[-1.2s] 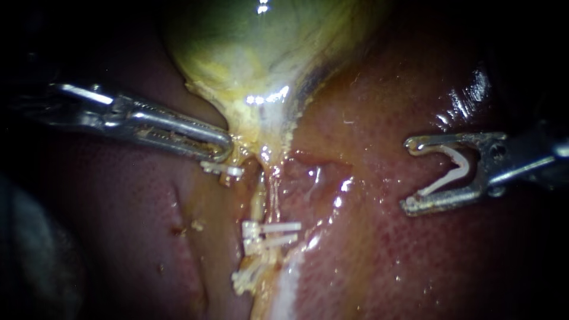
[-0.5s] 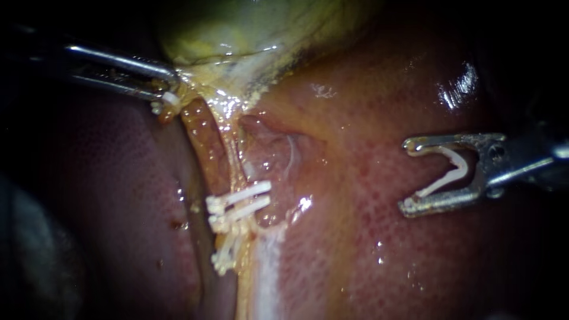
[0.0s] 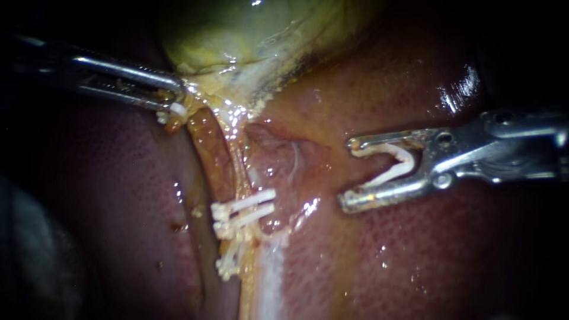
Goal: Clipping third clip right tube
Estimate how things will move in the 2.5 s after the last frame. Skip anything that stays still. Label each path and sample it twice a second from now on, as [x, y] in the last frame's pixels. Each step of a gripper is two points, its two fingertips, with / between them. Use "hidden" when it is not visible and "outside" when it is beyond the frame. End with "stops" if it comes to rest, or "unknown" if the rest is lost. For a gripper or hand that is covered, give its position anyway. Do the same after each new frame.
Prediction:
white surgical clip: [391, 165] [313, 164] [260, 156] [235, 141] [224, 130] [225, 125]
right gripper: [349, 145]/[340, 203] [275, 149]/[263, 195] [230, 145]/[212, 182] [203, 131]/[187, 162] [189, 123]/[179, 143] [191, 120]/[186, 130]

